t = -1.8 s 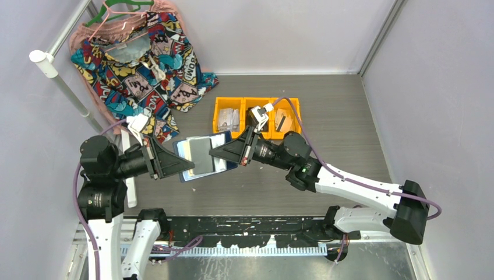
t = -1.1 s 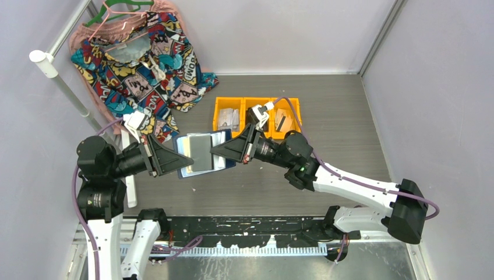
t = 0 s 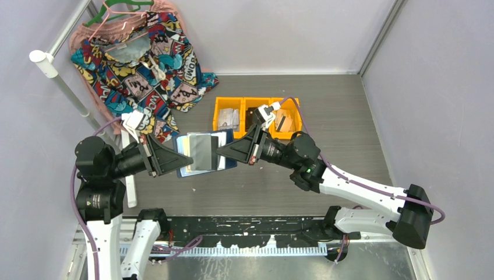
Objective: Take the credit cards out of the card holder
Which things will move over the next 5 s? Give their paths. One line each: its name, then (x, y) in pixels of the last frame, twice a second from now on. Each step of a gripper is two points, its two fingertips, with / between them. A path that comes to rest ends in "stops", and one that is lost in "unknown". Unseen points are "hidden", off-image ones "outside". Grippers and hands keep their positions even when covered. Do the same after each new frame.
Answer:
blue card holder: (205, 153) (202, 150) (200, 148) (199, 146) (197, 144) (193, 145) (189, 151) (190, 155) (193, 159) (196, 164) (196, 169)
black credit card: (208, 153) (205, 149) (207, 144) (217, 137) (227, 129) (244, 116) (255, 110) (254, 117) stops
robot's left gripper: (192, 157)/(192, 157) (191, 154)/(192, 154) (191, 150)/(191, 151) (190, 149)/(190, 150) (190, 151)/(190, 151) (182, 147)/(184, 147) (179, 159)/(181, 159) (181, 159)/(183, 159) (180, 161)/(182, 162) (185, 166)/(186, 167) (186, 171)/(187, 172)
robot's right gripper: (216, 151)/(216, 151) (210, 150)/(209, 151) (209, 148)/(208, 150) (205, 136)/(204, 137) (218, 135)/(218, 135) (254, 107)/(254, 107) (266, 108)/(266, 108) (258, 110)/(259, 110) (249, 105)/(260, 109) (215, 115)/(222, 113) (196, 159)/(203, 150)

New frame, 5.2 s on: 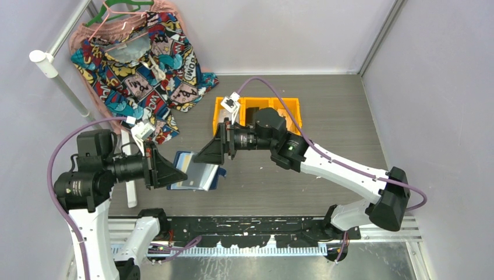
blue card holder: (196, 171) (199, 174) (202, 176) (205, 178) (206, 177) (205, 177) (197, 174) (188, 173) (179, 176) (196, 183) (200, 183)
gold credit card with black stripe: hidden hidden hidden hidden hidden hidden hidden hidden (177, 173) (188, 181) (192, 182)
robot's left gripper: (186, 172)/(187, 174) (187, 173)/(188, 175) (187, 172)/(189, 177) (188, 174)/(189, 176) (190, 166)/(191, 168) (191, 162)/(191, 162) (187, 160)/(187, 160) (174, 160)/(175, 161) (170, 164)/(171, 166) (184, 168)/(185, 169) (185, 165)/(187, 170)
robot's right gripper: (194, 160)/(202, 151) (195, 165)/(197, 159) (198, 169)/(198, 168) (204, 170)/(204, 168) (205, 169)/(205, 168) (203, 172)/(203, 171) (202, 177)/(200, 167) (191, 161)/(199, 150) (189, 159)/(199, 147) (196, 179)/(197, 165) (203, 179)/(203, 177)

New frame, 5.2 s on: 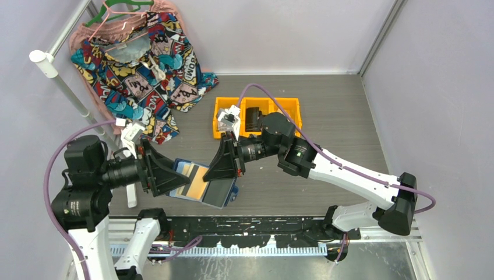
blue card holder: (202, 183) (198, 179) (192, 174) (188, 163) (187, 157) (199, 169) (217, 194) (229, 192) (235, 183) stops
gold credit card with black stripe: (194, 183) (191, 179) (186, 173) (183, 162) (185, 155) hidden hidden hidden hidden hidden hidden
robot's left gripper: (185, 167)/(190, 177) (190, 175)/(192, 179) (188, 170)/(189, 171) (183, 158)/(184, 158) (185, 154)/(186, 154) (189, 153)/(190, 154) (191, 160)/(191, 162) (181, 159)/(187, 164) (178, 161)/(185, 171) (196, 170)/(198, 181) (217, 170)/(213, 181)
robot's right gripper: (203, 179)/(203, 177) (196, 178)/(196, 176) (204, 149)/(210, 142) (199, 151)/(203, 149) (193, 155)/(196, 155) (194, 155)/(194, 155) (194, 155)/(194, 155) (209, 169)/(218, 165) (240, 174)/(260, 176) (232, 171)/(250, 180) (231, 169)/(247, 180)

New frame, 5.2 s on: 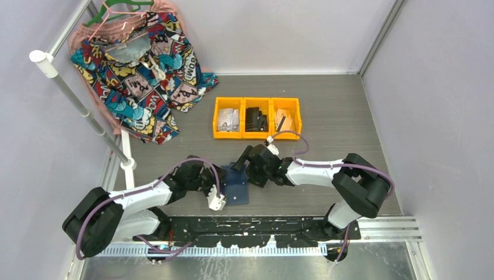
blue card holder: (235, 185) (233, 186) (232, 183) (224, 177) (219, 148) (219, 132) (216, 137) (217, 158) (216, 185) (215, 185) (217, 170)
gold credit card with black stripe: hidden hidden hidden hidden (229, 141) (226, 123) (220, 129) (218, 150) (210, 178) (209, 180) (211, 162)
robot's left gripper: (226, 171)/(221, 181) (231, 185)/(226, 191) (229, 182)/(229, 182) (217, 180)/(216, 181) (218, 139)/(218, 140) (213, 122)/(214, 122) (207, 131)/(208, 132) (200, 148)/(208, 158) (202, 168)/(205, 178) (203, 182)/(203, 183) (206, 166)/(206, 167)
robot's right gripper: (233, 168)/(249, 180) (230, 166)/(242, 177) (230, 165)/(243, 176) (246, 154)/(261, 157) (259, 153)/(271, 147) (235, 136)/(241, 133) (224, 126)/(224, 124) (222, 144)/(223, 143) (211, 174)/(212, 173) (206, 177)/(207, 173) (220, 172)/(221, 166)

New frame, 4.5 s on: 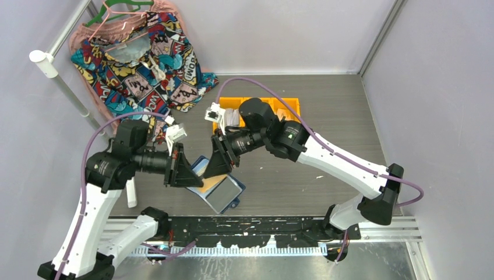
blue card holder: (215, 185) (218, 169) (214, 170) (213, 172) (208, 166) (206, 159) (206, 157) (207, 157) (209, 158) (210, 161) (211, 163)
gold credit card with black stripe: (209, 179) (211, 161) (206, 165) (203, 169) (201, 164) (199, 158) (200, 157) (200, 155) (202, 156) (203, 159) (206, 161)
robot's left gripper: (203, 181)/(203, 182) (206, 166)/(206, 167) (207, 167)/(209, 172) (208, 174)/(208, 175) (206, 166)/(207, 167) (202, 160)/(204, 161) (204, 160)/(206, 161) (205, 158)/(207, 159) (206, 160)/(208, 160) (208, 164)/(209, 165) (209, 164)/(210, 165)
robot's right gripper: (204, 177)/(206, 172) (221, 170)/(222, 166) (218, 167)/(219, 166) (219, 170)/(219, 169) (229, 138)/(239, 132) (211, 149)/(217, 148) (205, 149)/(209, 149) (203, 147)/(207, 148) (203, 147)/(204, 147) (210, 150)/(210, 150) (216, 152)/(216, 152)

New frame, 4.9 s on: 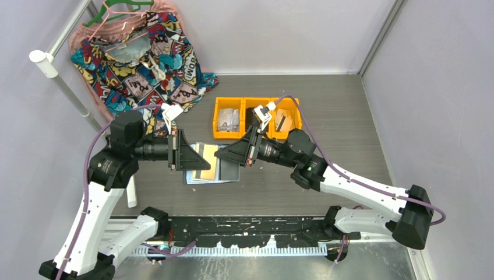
blue card holder: (211, 163) (209, 162) (207, 160) (211, 162) (211, 164) (205, 160) (204, 154) (197, 150) (190, 155) (194, 159) (197, 162)
gold credit card with black stripe: (206, 162) (206, 160) (204, 158) (206, 161) (209, 162) (215, 160) (217, 159) (233, 142) (278, 104) (282, 114) (285, 123)
robot's left gripper: (209, 165)/(210, 165) (210, 162)/(210, 163) (208, 160)/(209, 160) (209, 162)/(209, 162) (209, 160)/(210, 160) (207, 156)/(208, 157) (204, 151)/(205, 152) (196, 146)/(198, 147) (189, 152)/(191, 153) (194, 160)/(196, 162) (195, 158)/(196, 160)
robot's right gripper: (216, 152)/(216, 152) (220, 153)/(220, 153) (213, 151)/(213, 151) (216, 153)/(216, 153) (221, 155)/(221, 155) (228, 155)/(228, 155) (217, 154)/(217, 154) (226, 148)/(226, 148) (284, 102)/(284, 102) (288, 116)/(288, 116) (277, 116)/(281, 116)

